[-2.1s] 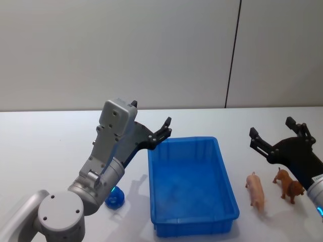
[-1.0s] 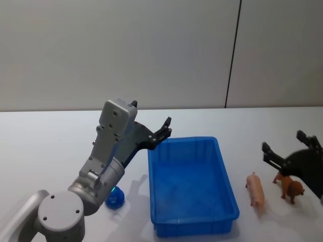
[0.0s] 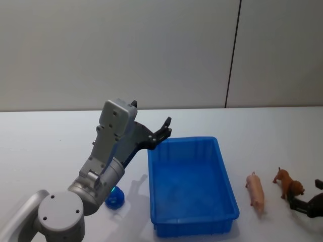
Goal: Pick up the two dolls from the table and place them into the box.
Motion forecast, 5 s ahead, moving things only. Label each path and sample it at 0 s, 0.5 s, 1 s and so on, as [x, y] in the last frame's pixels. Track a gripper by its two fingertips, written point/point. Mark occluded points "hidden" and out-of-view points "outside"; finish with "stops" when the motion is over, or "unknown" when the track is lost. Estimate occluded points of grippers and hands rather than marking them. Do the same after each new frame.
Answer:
brown toy lion: [289, 185] [289, 185] [285, 178] [274, 161] [245, 148] [209, 157] [194, 191] [188, 200] stops
robot's right gripper: [289, 198]/[315, 185] [285, 200]/[303, 190] [283, 189]/[293, 183] [275, 172]/[285, 165] [246, 159]/[256, 150] [206, 168]/[214, 157] [189, 184]/[200, 166] [192, 182]/[210, 157] [223, 180]/[244, 159] [245, 191]/[267, 172] [245, 206]/[267, 189]

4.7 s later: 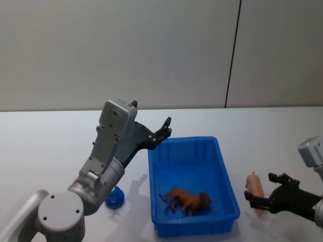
pink toy pig: [256, 192] [256, 192] [255, 189] [253, 176] [235, 166] [214, 157] [197, 169] [194, 173] stops
robot's left gripper: [135, 102]/[168, 118] [135, 102]/[168, 118] [135, 102]/[168, 118] [135, 102]/[168, 118] [135, 102]/[168, 118] [135, 102]/[168, 118] [135, 102]/[168, 118] [135, 102]/[168, 118] [133, 103]/[165, 119] [106, 119]/[140, 132] [87, 152]/[120, 164]
robot's right gripper: [247, 197]/[269, 179] [244, 209]/[265, 193] [248, 205]/[260, 196] [249, 189]/[258, 183] [237, 164]/[246, 157] [212, 157]/[219, 148] [200, 160]/[216, 142] [222, 161]/[243, 139] [240, 167]/[261, 145] [246, 169]/[267, 147] [247, 170]/[269, 148]

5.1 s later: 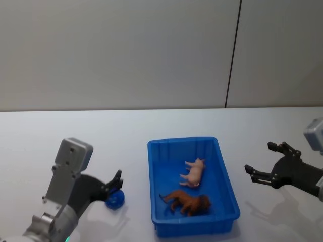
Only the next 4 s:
round blue toy: [115, 197] [115, 197] [115, 197] [115, 197] [116, 184] [118, 171] [125, 163] [156, 174] [175, 181]
robot's left gripper: [85, 159]/[118, 171] [87, 181]/[117, 192] [93, 186]/[121, 197] [97, 188]/[124, 199] [103, 191]/[121, 198] [105, 181]/[119, 186] [119, 152]/[130, 158] [156, 143]/[168, 150] [160, 134]/[184, 150]

